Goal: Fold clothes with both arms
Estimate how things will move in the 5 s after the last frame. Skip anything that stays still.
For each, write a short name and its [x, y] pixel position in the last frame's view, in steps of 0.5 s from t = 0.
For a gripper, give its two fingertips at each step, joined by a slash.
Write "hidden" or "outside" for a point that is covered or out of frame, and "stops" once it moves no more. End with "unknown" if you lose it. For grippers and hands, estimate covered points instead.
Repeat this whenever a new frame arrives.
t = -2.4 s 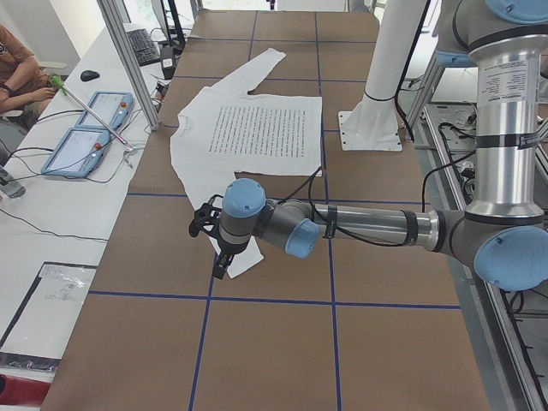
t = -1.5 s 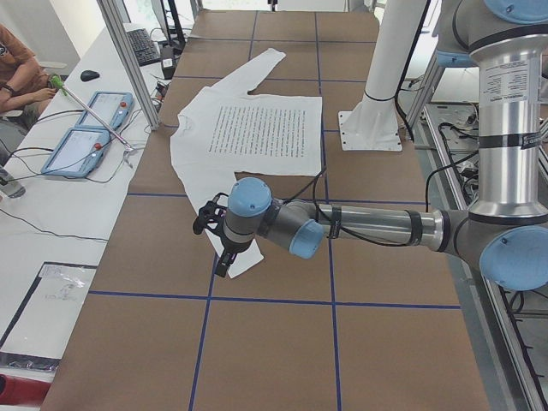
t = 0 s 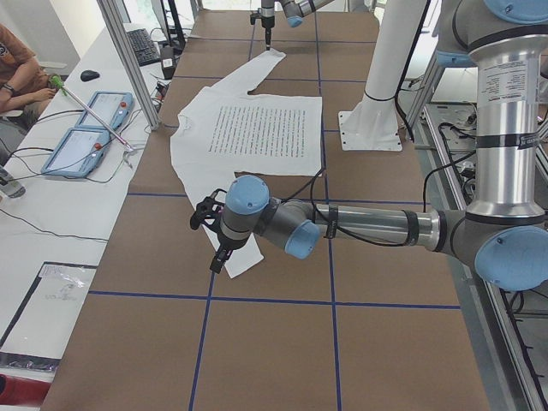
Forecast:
robot's left gripper: [218, 267]/[233, 241] [216, 265]/[232, 240] [215, 264]/[231, 239] [215, 262]/[231, 237] [214, 258]/[230, 234] [213, 257]/[230, 233] [215, 259]/[231, 234] [215, 258]/[230, 232] [215, 257]/[229, 231] [222, 253]/[234, 228] [224, 261]/[232, 237]
robot's right gripper: [269, 51]/[269, 45] [270, 52]/[271, 48] [271, 51]/[271, 50] [265, 46]/[265, 46] [247, 49]/[247, 49] [233, 67]/[233, 67] [231, 99]/[232, 99] [238, 120]/[238, 119] [236, 127]/[237, 126] [231, 132]/[237, 128] [225, 107]/[235, 104]

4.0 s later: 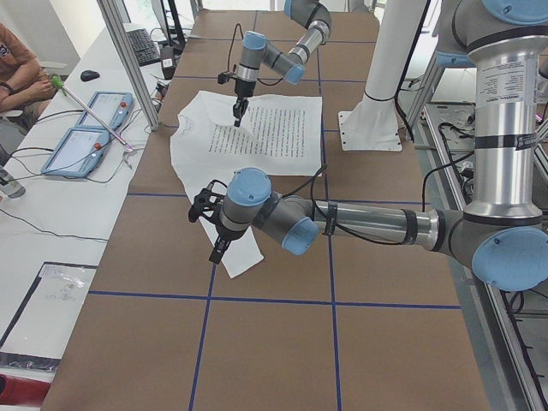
white printed long-sleeve shirt: [239, 151] [239, 151] [239, 151] [239, 151] [239, 151] [239, 151] [239, 151] [239, 149] [240, 145] [242, 140] [243, 137]
robot's left gripper: [215, 257]/[229, 230] [223, 253]/[235, 228] [224, 261]/[231, 238] [225, 270]/[230, 250] [227, 276]/[230, 261] [229, 278]/[232, 266] [233, 278]/[235, 268] [229, 252]/[229, 252] [221, 203]/[222, 202] [224, 136]/[225, 136] [247, 88]/[247, 88]
robot's right gripper: [236, 127]/[236, 127] [231, 132]/[237, 128] [224, 103]/[234, 100] [226, 68]/[235, 66] [230, 64]/[238, 61] [230, 64]/[238, 61] [230, 63]/[238, 60] [230, 63]/[239, 60] [231, 60]/[239, 57] [237, 53]/[243, 49] [241, 48]/[247, 43]

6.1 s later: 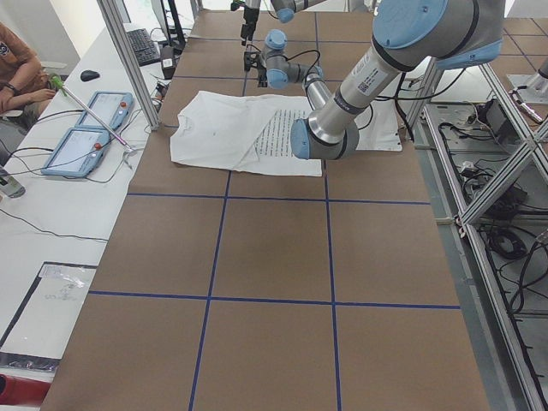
robot's left gripper: [259, 86]/[259, 83] [262, 92]/[262, 78] [256, 106]/[259, 91] [249, 121]/[253, 107] [248, 126]/[252, 112] [249, 128]/[252, 114] [249, 129]/[252, 114] [250, 130]/[253, 115] [268, 142]/[267, 127] [309, 164]/[304, 150] [327, 176]/[323, 165]
robot's right gripper: [244, 46]/[250, 41] [250, 50]/[256, 46] [275, 71]/[282, 67] [302, 92]/[310, 87] [315, 98]/[323, 93] [317, 101]/[325, 96] [318, 101]/[322, 99] [320, 99]/[320, 99] [319, 95]/[319, 95] stops

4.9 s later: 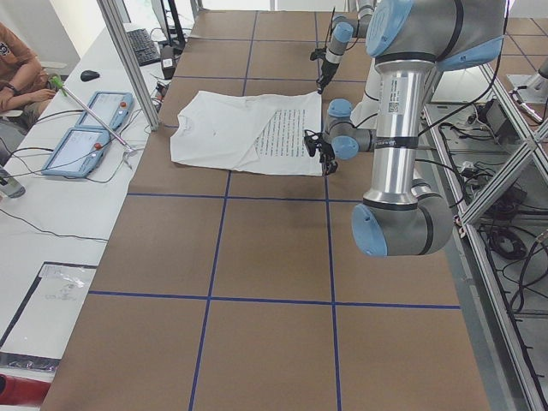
white printed long-sleeve shirt: [247, 134] [247, 134] [247, 134] [247, 133] [247, 133] [253, 132] [262, 132] [253, 133] [246, 134] [240, 134] [233, 134]
robot's left gripper: [326, 175]/[321, 163] [326, 177]/[322, 168] [322, 177]/[319, 170] [322, 177]/[319, 170] [321, 173]/[321, 172] [333, 156]/[333, 156] [348, 142]/[348, 142] [318, 130]/[318, 129] [259, 137]/[259, 137] [225, 149]/[225, 149] [209, 153]/[209, 153]
robot's right gripper: [319, 94]/[319, 94] [319, 94]/[319, 94] [319, 94]/[319, 94] [319, 94]/[319, 94] [319, 94]/[319, 94] [325, 94]/[326, 94] [333, 88]/[333, 88] [311, 78]/[311, 78] [268, 76]/[268, 76] [234, 78]/[234, 78] [217, 87]/[218, 87]

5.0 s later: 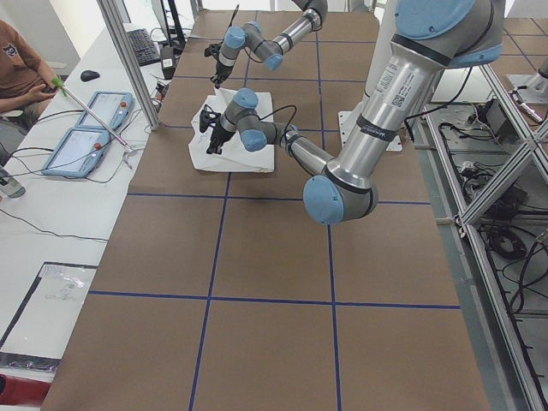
white printed long-sleeve shirt: [233, 134] [232, 134] [232, 135] [231, 135] [231, 135] [231, 135] [231, 135] [232, 135] [257, 120] [275, 110] [282, 109]
robot's left gripper: [209, 153]/[209, 153] [204, 160]/[204, 160] [201, 162]/[202, 157] [198, 159]/[199, 149] [199, 159]/[200, 149] [199, 158]/[200, 147] [200, 160]/[201, 150] [201, 163]/[202, 153] [210, 154]/[210, 142] [252, 132]/[249, 119] [292, 133]/[286, 119]
robot's right gripper: [217, 88]/[218, 87] [217, 90]/[217, 89] [213, 88]/[217, 85] [228, 81]/[236, 78] [256, 89]/[266, 86] [262, 95]/[273, 91] [265, 98]/[273, 96] [270, 95]/[270, 95] [293, 81]/[293, 80] [331, 79]/[332, 78] [341, 80]/[345, 75]

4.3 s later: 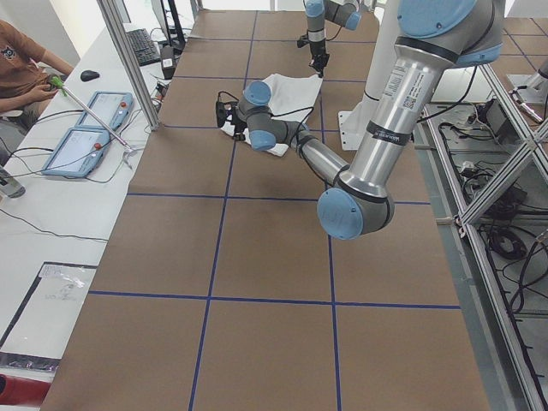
white printed long-sleeve shirt: [273, 110] [280, 110] [286, 109] [291, 108] [291, 108] [291, 108] [291, 108] [291, 108] [291, 108] [285, 111] [269, 121]
robot's left gripper: [233, 139]/[232, 127] [282, 129]/[277, 116] [300, 139]/[294, 125] [294, 145]/[288, 132] [290, 147]/[285, 136] [286, 145]/[284, 141] [288, 146]/[285, 140] [292, 150]/[287, 140] [296, 150]/[291, 142] [288, 146]/[288, 146] [247, 145]/[247, 145]
robot's right gripper: [320, 79]/[320, 78] [344, 79]/[344, 78] [314, 75]/[324, 69] [272, 71]/[283, 66] [265, 72]/[274, 66] stops

